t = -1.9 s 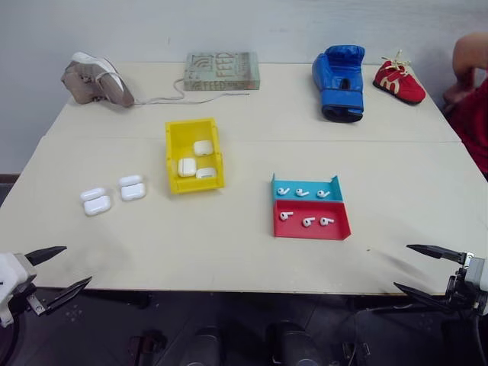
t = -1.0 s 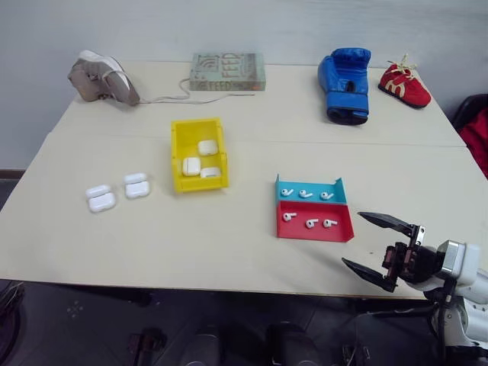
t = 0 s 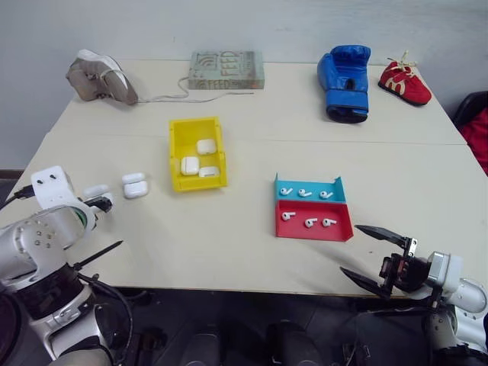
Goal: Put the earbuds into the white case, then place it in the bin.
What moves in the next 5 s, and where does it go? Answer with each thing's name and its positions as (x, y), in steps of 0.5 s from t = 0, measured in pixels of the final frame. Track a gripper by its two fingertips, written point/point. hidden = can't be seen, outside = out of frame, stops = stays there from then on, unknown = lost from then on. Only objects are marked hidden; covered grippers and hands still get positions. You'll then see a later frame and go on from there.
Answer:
white earbud charging case: (98, 197) (100, 195) (103, 194) (106, 192) hidden (85, 192) (162, 192) (251, 203) (254, 218) (256, 232) (258, 232)
left gripper: (86, 204)/(111, 203) (92, 206)/(117, 201) (96, 204)/(120, 195) (99, 203)/(123, 190) (102, 198)/(125, 185) (87, 203)/(109, 190) (157, 195)/(174, 205) (247, 195)/(260, 228) (250, 207)/(263, 242) (252, 220)/(265, 255) (254, 221)/(268, 256)
right gripper: (355, 226)/(339, 267) (356, 222)/(339, 265) (355, 218)/(337, 260) (353, 215)/(335, 257) (349, 208)/(330, 251) (348, 210)/(329, 253) (387, 238)/(367, 278) (431, 269)/(409, 299) (385, 241)/(373, 264) (339, 213)/(336, 229) (332, 215)/(330, 230)

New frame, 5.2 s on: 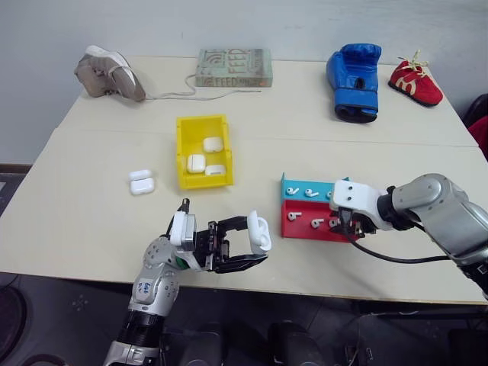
white earbud charging case: (259, 233) (258, 233) (257, 233) (260, 229) (276, 205) (280, 192) (279, 187) (280, 191) (276, 197) (261, 198) (247, 200)
white earbud: (335, 223) (335, 223) (336, 224) (336, 215) (336, 165) (316, 156) (292, 168) (291, 173) (284, 182) (268, 186) (252, 190)
white earbud: (333, 195) (333, 195) (333, 195) (332, 195) (331, 195) hidden hidden hidden (328, 193) (326, 193) (324, 192)
left gripper: (255, 221)/(268, 256) (253, 222)/(267, 257) (252, 222)/(266, 257) (255, 217)/(269, 253) (271, 192)/(286, 235) (275, 180)/(291, 224) (273, 177)/(290, 220) (274, 179)/(290, 224) (270, 184)/(286, 228) (256, 187)/(271, 226) (242, 190)/(257, 225)
right gripper: (332, 216)/(330, 230) (330, 217)/(329, 231) (332, 218)/(331, 230) (333, 209)/(332, 219) (335, 155)/(329, 168) (313, 143)/(307, 160) (289, 156)/(284, 173) (288, 160)/(283, 178) (296, 172)/(290, 191) (354, 192)/(339, 214) (413, 212)/(388, 237)

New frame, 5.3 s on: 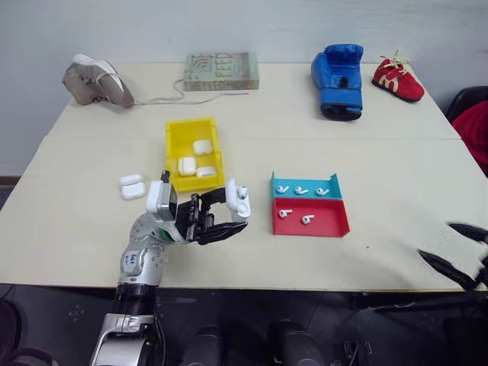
white earbud charging case: (238, 201) (246, 199) (247, 197) (247, 196) (246, 196) (246, 195) (248, 193) (256, 184) (265, 175) stops
white earbud: (242, 192) (249, 191) (251, 188) (251, 187) (249, 187) (249, 187) (251, 185) (260, 175) (268, 165) stops
white earbud: (323, 192) (332, 195) (329, 193) (328, 192) (326, 191) (326, 191) (323, 188) (305, 172) (287, 156) (278, 171) (271, 181)
left gripper: (234, 192)/(248, 223) (242, 191)/(256, 223) (243, 189)/(259, 220) (243, 188)/(260, 219) (242, 188)/(259, 219) (242, 188)/(259, 218) (244, 186)/(261, 216) (252, 178)/(269, 208) (259, 169)/(277, 200) stops
right gripper: (448, 224)/(418, 251) (353, 180)/(347, 196) (330, 178)/(332, 189) (326, 182)/(329, 194) (321, 187)/(325, 197) (321, 188)/(325, 197) (319, 184)/(322, 193) (302, 165)/(304, 175) (285, 146)/(285, 157) (283, 162)/(283, 179) (284, 174)/(285, 197)

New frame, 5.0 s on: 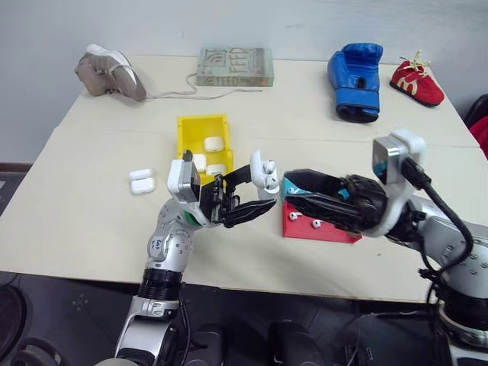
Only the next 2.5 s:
white earbud charging case: (265, 175) (268, 193) (272, 206) (258, 197) (238, 180) (217, 164)
left gripper: (259, 170)/(276, 201) (264, 182)/(275, 214) (269, 192)/(276, 224) (249, 185)/(259, 217) (213, 175)/(226, 207) (178, 166)/(194, 197)
right gripper: (284, 174)/(285, 197) (303, 196)/(306, 211) (303, 215)/(304, 222) (325, 217)/(322, 225) (347, 213)/(332, 233) (368, 209)/(343, 241)

